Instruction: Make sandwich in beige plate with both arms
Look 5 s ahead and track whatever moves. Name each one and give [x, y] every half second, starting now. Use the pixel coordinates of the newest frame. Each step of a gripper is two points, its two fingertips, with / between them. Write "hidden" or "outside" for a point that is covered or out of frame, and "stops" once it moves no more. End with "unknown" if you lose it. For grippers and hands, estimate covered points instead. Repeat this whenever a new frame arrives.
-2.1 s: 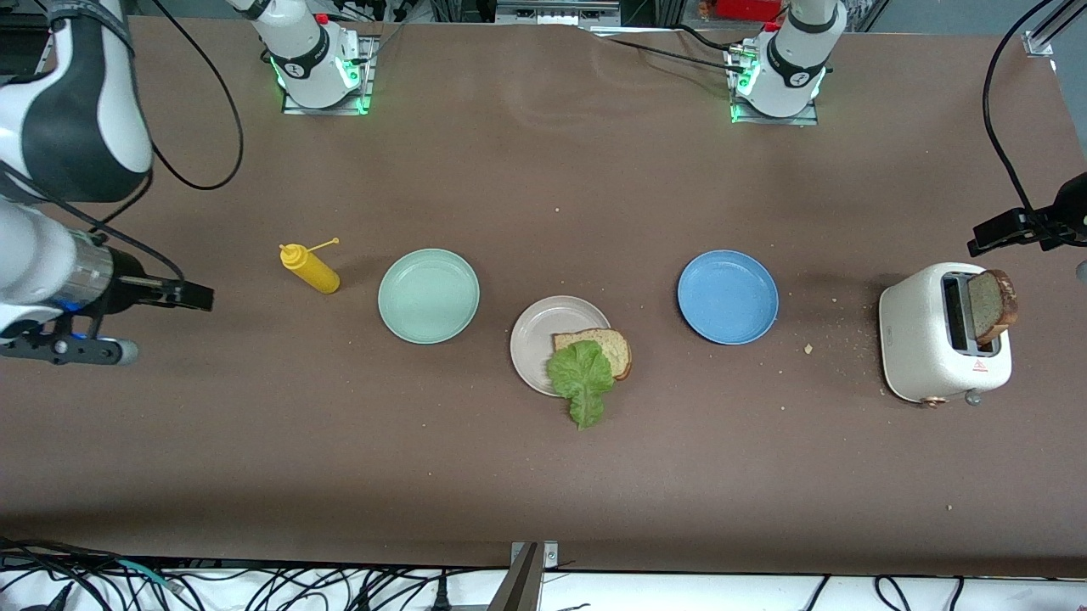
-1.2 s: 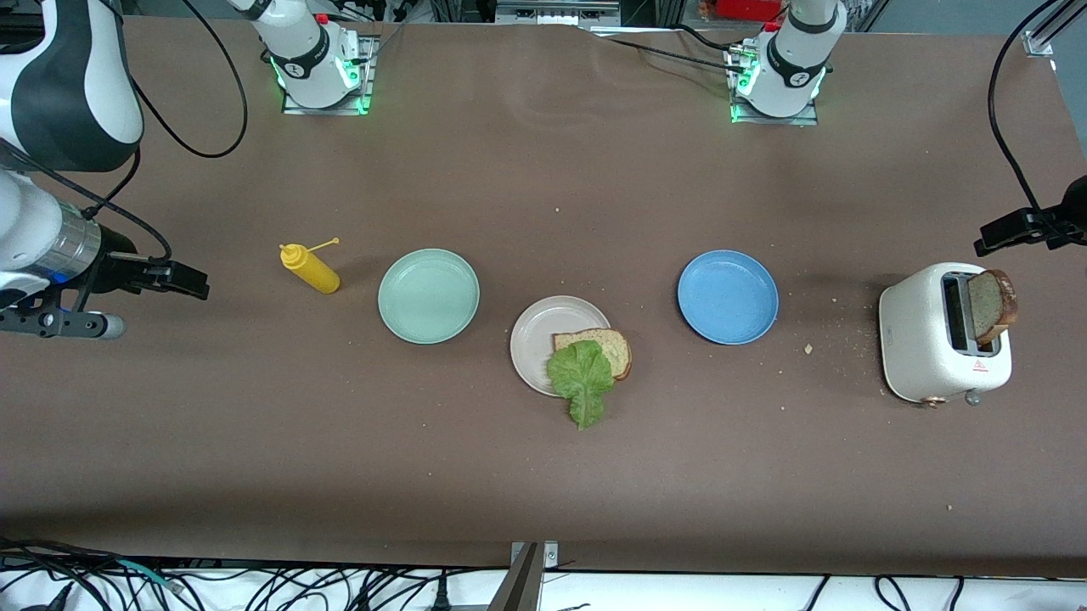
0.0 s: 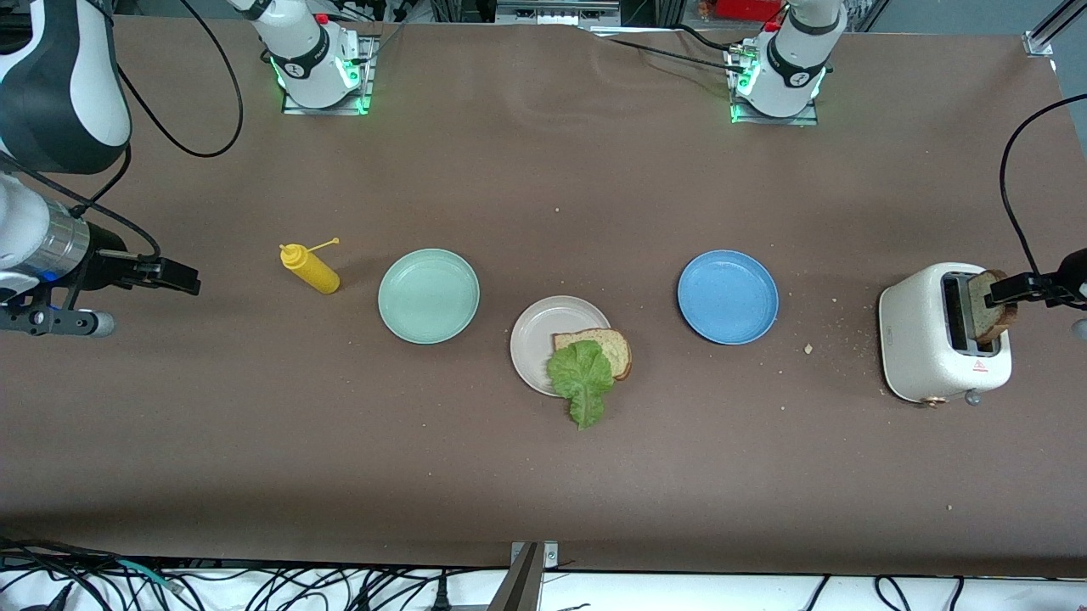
slice of bread: [982, 307] [982, 307] [988, 306] [1003, 294] [982, 275] [858, 271] [698, 288] [626, 308] [587, 325] [581, 336] [585, 343]
robot's left gripper: [990, 300]/[1046, 299] [979, 300]/[1018, 300] [1005, 299]/[1012, 300] [1023, 283]/[1031, 284] [1008, 265]/[1015, 266] [884, 265]/[887, 267] [708, 283]/[711, 286] [621, 304]/[624, 305] [599, 325]/[601, 326] [593, 334]/[599, 335] [597, 347]/[618, 353]

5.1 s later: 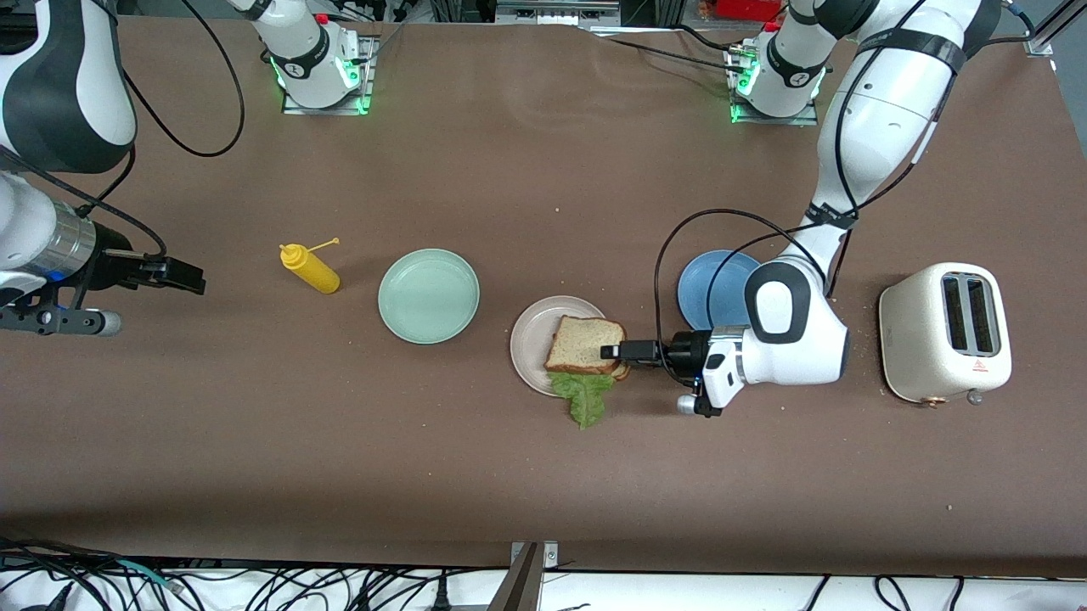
robot's left gripper: [601, 351]/[624, 356] [676, 385]/[706, 386] [780, 368]/[827, 371] [864, 324]/[922, 326] [903, 243]/[970, 246] [921, 192]/[994, 194] stops

